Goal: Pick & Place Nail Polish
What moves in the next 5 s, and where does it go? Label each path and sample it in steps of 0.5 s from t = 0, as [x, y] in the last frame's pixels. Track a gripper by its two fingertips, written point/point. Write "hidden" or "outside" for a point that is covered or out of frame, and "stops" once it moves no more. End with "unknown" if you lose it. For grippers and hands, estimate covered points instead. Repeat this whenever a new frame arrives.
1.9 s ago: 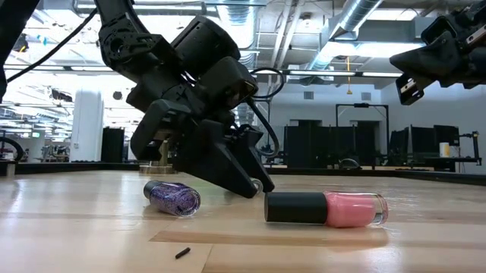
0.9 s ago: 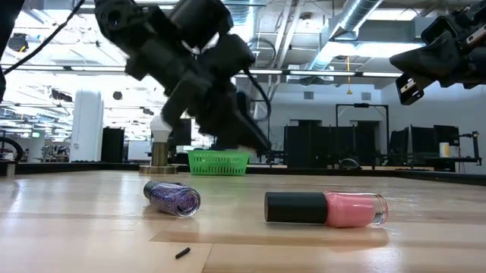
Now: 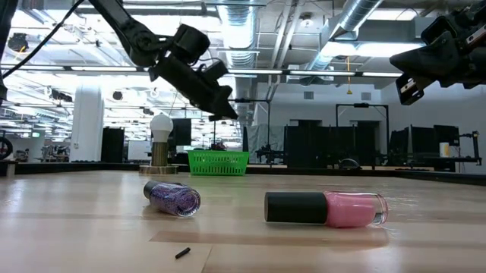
small glass nail polish bottle with dark cap: [222, 117] [218, 145] hidden hidden hidden hidden hidden hidden hidden hidden hidden
robot's left gripper: [234, 116]/[237, 117] [230, 145]/[234, 146] [228, 146]/[233, 147] [247, 104]/[251, 100] [243, 7]/outside [211, 104]/[138, 89] [209, 216]/[135, 226] [175, 241]/[142, 247] [207, 196]/[195, 197] [241, 92]/[245, 91] [230, 106]/[235, 105]

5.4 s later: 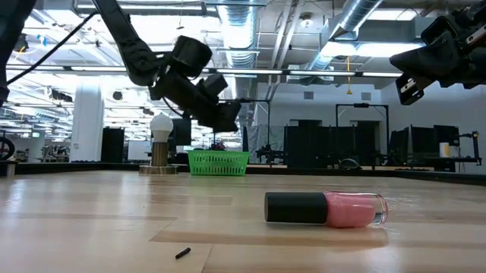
pink nail polish bottle with black cap: [327, 209] [327, 209] [327, 209] [327, 209] [327, 209] [327, 209] [337, 212] [348, 213] [317, 192] [263, 121] hidden
robot's left gripper: [230, 129]/[236, 130] [224, 138]/[231, 140] [223, 143]/[232, 144] [244, 96]/[256, 90] [256, 27]/[264, 2] [320, 37]/outside [348, 148]/[401, 115] [320, 228]/[365, 240] [322, 235]/[337, 241] [264, 123]/[269, 122] [218, 103]/[223, 103]

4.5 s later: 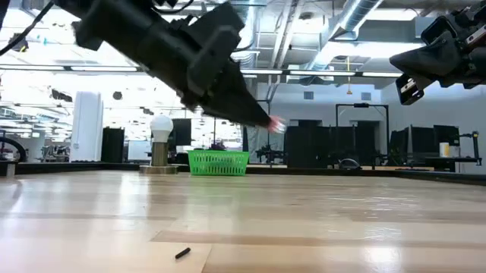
robot's left gripper: [264, 123]/[269, 122] [218, 103]/[223, 103] [210, 135]/[215, 135] [207, 148]/[212, 149] [206, 126]/[222, 125] [182, 13]/[182, 13] [139, 15]/[139, 15] [131, 26]/[131, 26] [121, 22]/[121, 22] [87, 53]/[87, 53] [96, 62]/[96, 62]

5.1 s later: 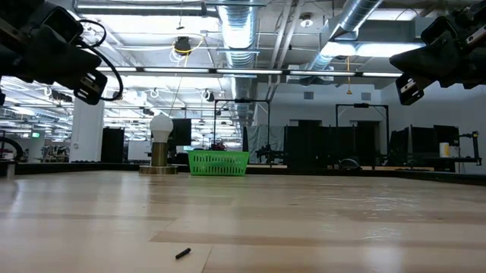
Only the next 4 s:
robot's left gripper: [97, 64]/[97, 64] [92, 75]/[92, 75] [105, 47]/[105, 47] [105, 44]/[104, 43] stops

